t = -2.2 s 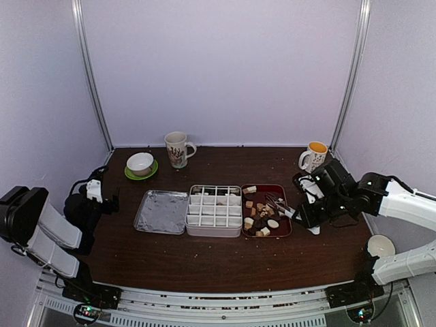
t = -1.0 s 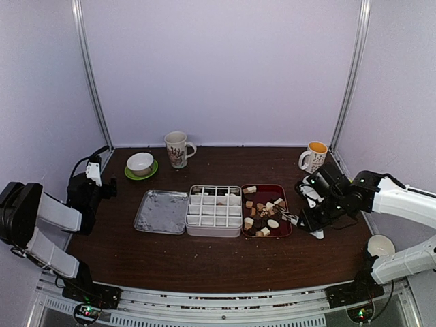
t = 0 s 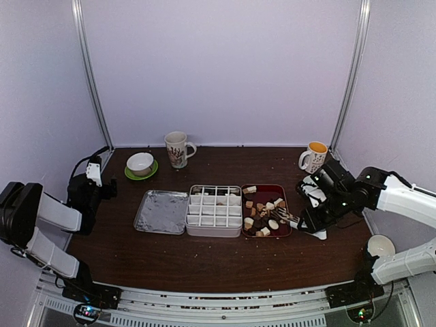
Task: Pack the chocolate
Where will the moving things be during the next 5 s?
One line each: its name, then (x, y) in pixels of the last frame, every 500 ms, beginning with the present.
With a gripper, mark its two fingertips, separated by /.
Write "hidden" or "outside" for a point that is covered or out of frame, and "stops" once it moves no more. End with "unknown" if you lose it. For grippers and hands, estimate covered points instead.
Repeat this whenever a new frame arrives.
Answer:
metal tongs with white handle: (300, 224) (299, 224) (295, 227) (296, 231) (296, 231) (293, 225) (277, 210) (255, 206) (236, 211) (225, 210) (223, 205)
oval white chocolate: (273, 224) (273, 224) (272, 225) (272, 226) (273, 226) (268, 217) (250, 198) (226, 193) (209, 200) (200, 200) (197, 197)
robot's right gripper: (299, 228)/(307, 224) (299, 228)/(308, 225) (296, 233)/(305, 229) (296, 235)/(305, 231) (298, 237)/(306, 234) (297, 230)/(305, 227) (287, 216)/(293, 213) (261, 213)/(267, 210) (239, 209)/(245, 207) (230, 216)/(236, 213) (226, 211)/(232, 208)

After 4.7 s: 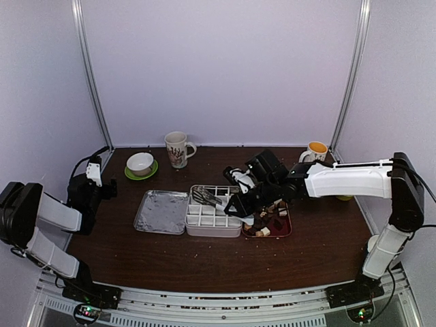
metal tongs with white handle: (223, 206) (222, 205) (224, 200) (235, 191) (260, 199) (278, 208) (292, 217) (297, 224) (300, 227) (299, 224) (292, 216)
dark chocolate piece: (278, 224) (278, 224) (278, 224) (278, 224) (278, 224) (278, 224) (278, 224) (277, 222) (278, 221) (277, 218) (267, 207)
robot's right gripper: (226, 211)/(232, 208) (225, 211)/(233, 207) (225, 208)/(233, 204) (237, 194)/(246, 190) (264, 209)/(272, 204) (282, 212)/(291, 207) (293, 221)/(301, 217) (298, 229)/(307, 225) (301, 231)/(310, 227) (300, 230)/(307, 226) (293, 220)/(299, 217)

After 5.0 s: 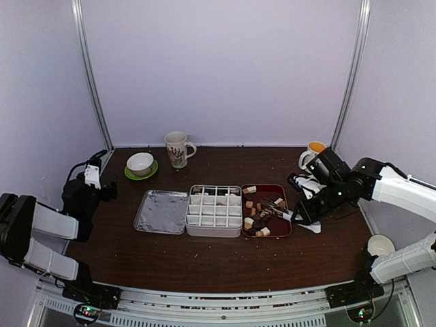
metal tongs with white handle: (291, 215) (284, 214) (279, 213) (271, 216) (267, 216) (266, 214) (271, 205) (274, 205) (274, 202) (272, 197) (272, 193)
white divided box: (214, 211) (214, 211) (214, 211) (214, 211) (214, 211) (214, 211) (214, 211) (213, 211) (207, 212) (200, 206) (197, 199)
silver tin lid: (161, 212) (161, 212) (161, 212) (161, 212) (161, 212) (161, 212) (161, 212) (161, 212) (155, 211) (151, 209) (151, 209)
dark chocolate piece: (266, 206) (258, 204) (252, 202) (242, 207) (238, 206) (238, 205) (243, 193) (247, 191) (247, 186) (245, 180) (244, 174)
robot's left gripper: (93, 170)/(117, 175) (90, 168)/(114, 173) (89, 167)/(113, 173) (89, 165)/(114, 170) (88, 174)/(110, 171) (135, 185)/(151, 184) (176, 198)/(190, 198) (183, 208)/(190, 208) (182, 207)/(182, 207) (175, 191)/(175, 191) (173, 178)/(173, 178)
robot's right gripper: (292, 220)/(299, 217) (286, 218)/(292, 215) (283, 217)/(289, 214) (274, 219)/(279, 217) (270, 220)/(275, 218) (269, 219)/(275, 216) (273, 210)/(279, 208) (277, 211)/(283, 208) (276, 208)/(282, 205) (273, 205)/(279, 202) (274, 202)/(280, 199)

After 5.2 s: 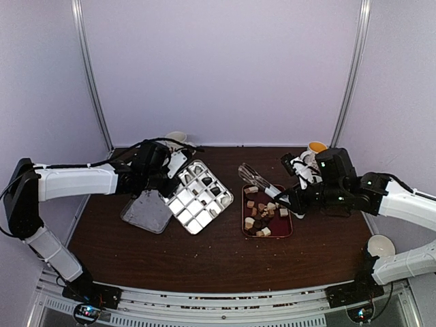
metal tongs with white handle: (272, 191) (263, 201) (255, 212) (249, 225) (249, 222) (248, 221) (254, 212) (262, 211) (270, 211) (277, 210) (284, 211)
white divided box: (196, 197) (204, 203) (205, 211) (204, 211) (205, 211) (206, 211) (206, 212) (206, 214) (207, 216) stops
oval white chocolate: (188, 178) (196, 183) hidden hidden hidden hidden hidden hidden hidden hidden hidden
dark chocolate piece: (244, 172) (233, 184) (221, 199) (216, 213) (216, 217) (217, 222) (217, 225) (220, 227) (222, 228) (225, 229) (226, 230)
robot's left gripper: (176, 177)/(176, 178) (190, 184)/(190, 184) (184, 194)/(184, 195) (182, 194)/(186, 196) (184, 195)/(190, 197) (181, 197)/(189, 200) (180, 200)/(188, 202) (183, 210)/(190, 211) (173, 197)/(182, 198) (150, 188)/(170, 190) (133, 171)/(155, 177)
robot's right gripper: (275, 199)/(280, 196) (267, 210)/(270, 206) (261, 221)/(264, 217) (255, 231)/(259, 227) (253, 227)/(257, 222) (252, 229)/(258, 223) (259, 214)/(265, 209) (268, 209)/(274, 204) (275, 210)/(282, 207) (282, 212)/(289, 209) (284, 215)/(292, 213)

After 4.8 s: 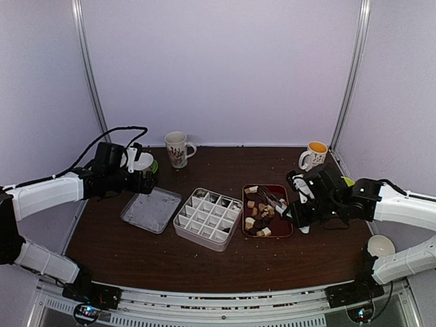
metal tongs with white handle: (283, 210) (287, 213) (290, 218) (289, 218) (289, 219) (289, 220) (288, 222) (286, 217) (274, 216) (260, 219) (250, 227)
robot's left gripper: (135, 177)/(157, 181) (126, 170)/(148, 175) (138, 176)/(157, 180) (145, 179)/(163, 184) (148, 176)/(166, 181) (155, 178)/(173, 185) stops
robot's right gripper: (284, 215)/(291, 212) (287, 216)/(294, 215) (289, 223)/(297, 221) (288, 224)/(297, 223) (288, 223)/(297, 221) (288, 223)/(297, 221) (287, 227)/(296, 225) (287, 223)/(295, 221) (281, 214)/(288, 213) (261, 231)/(266, 228) (253, 234)/(259, 230)

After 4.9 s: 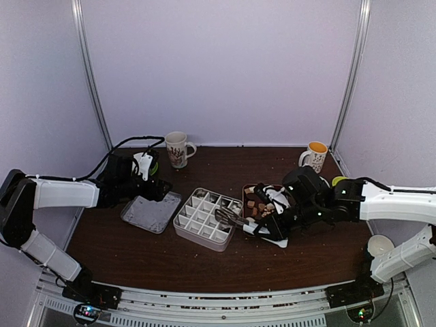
metal tongs with white handle: (251, 228) (244, 227) (245, 225) (245, 224) (245, 224) (245, 223) (251, 219) (278, 216) (288, 220) stops
robot's right gripper: (255, 234)/(260, 230) (247, 233)/(253, 229) (247, 232)/(254, 227) (247, 231)/(255, 226) (247, 230)/(255, 226) (247, 230)/(255, 225) (252, 223)/(259, 219) (279, 222)/(288, 218) (288, 224)/(297, 221) stops

